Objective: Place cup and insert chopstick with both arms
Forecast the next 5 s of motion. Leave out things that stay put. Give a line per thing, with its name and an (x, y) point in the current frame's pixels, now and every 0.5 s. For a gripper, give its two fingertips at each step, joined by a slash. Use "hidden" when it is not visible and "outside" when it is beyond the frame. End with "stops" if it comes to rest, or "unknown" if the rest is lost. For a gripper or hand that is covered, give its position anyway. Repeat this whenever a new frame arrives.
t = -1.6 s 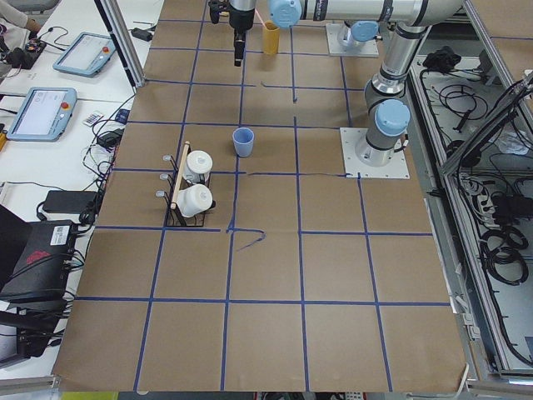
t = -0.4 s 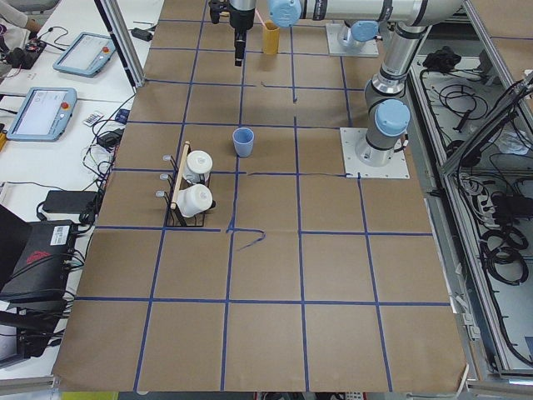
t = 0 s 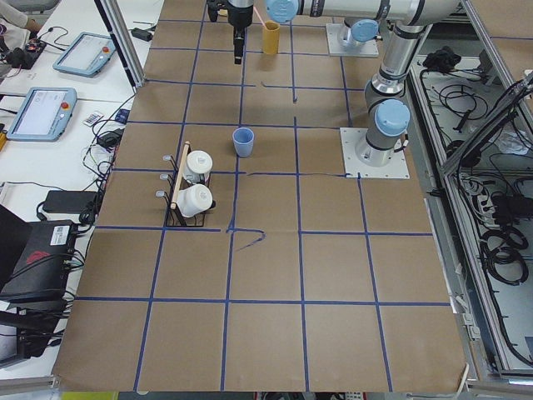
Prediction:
light blue cup: (243, 142) (243, 142) (243, 142) (243, 142) (243, 142) (244, 142) (245, 143) (244, 128) (242, 101) (239, 79) (232, 73)
robot's left gripper: (238, 65)/(238, 49) (239, 66)/(239, 49) (238, 72)/(240, 56) (236, 123)/(240, 105) (240, 146)/(243, 128) (242, 153)/(244, 137) (246, 155)/(248, 144) (247, 145)/(247, 144) (245, 110)/(245, 109) (240, 82)/(240, 81) (229, 74)/(229, 73)
robot's right gripper: outside outside outside (254, 5)/outside (250, 13)/(251, 2) (251, 15)/(253, 4) (253, 16)/(255, 7) (253, 17)/(254, 11) (254, 17)/(255, 13) (254, 16)/(254, 14) (254, 13)/(254, 12)

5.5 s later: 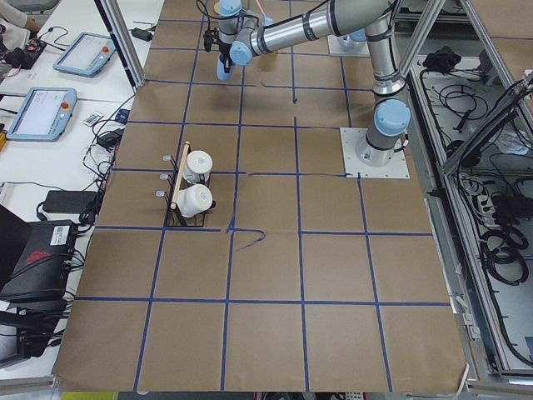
light blue cup: (225, 68) (223, 70) (220, 72) (218, 75) stops
pink chopstick: (265, 17) (263, 12) hidden hidden hidden hidden (217, 42) (217, 44) (215, 49) (211, 56) (209, 61)
robot's left gripper: (227, 74)/(227, 73) (224, 76)/(224, 75) (223, 81)/(223, 77) (220, 81)/(218, 67) (214, 73)/(214, 57) (224, 64)/(227, 49) (236, 64)/(239, 48) stops
robot's right gripper: outside outside outside outside outside outside (209, 13)/(208, 12) (209, 25)/(209, 24) (207, 28)/(207, 27) (207, 31)/(207, 25) (217, 12)/(218, 2)

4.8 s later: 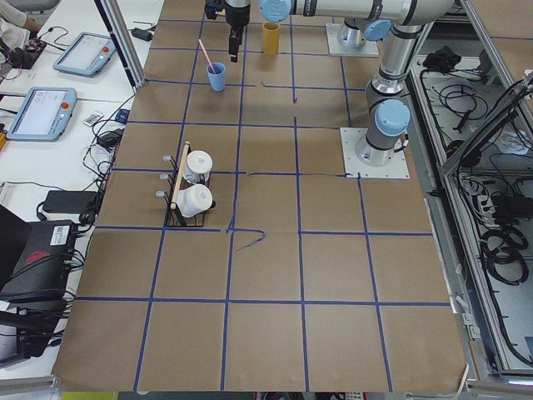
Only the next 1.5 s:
robot's right gripper: (211, 22)/(211, 12) (232, 0)/outside outside outside

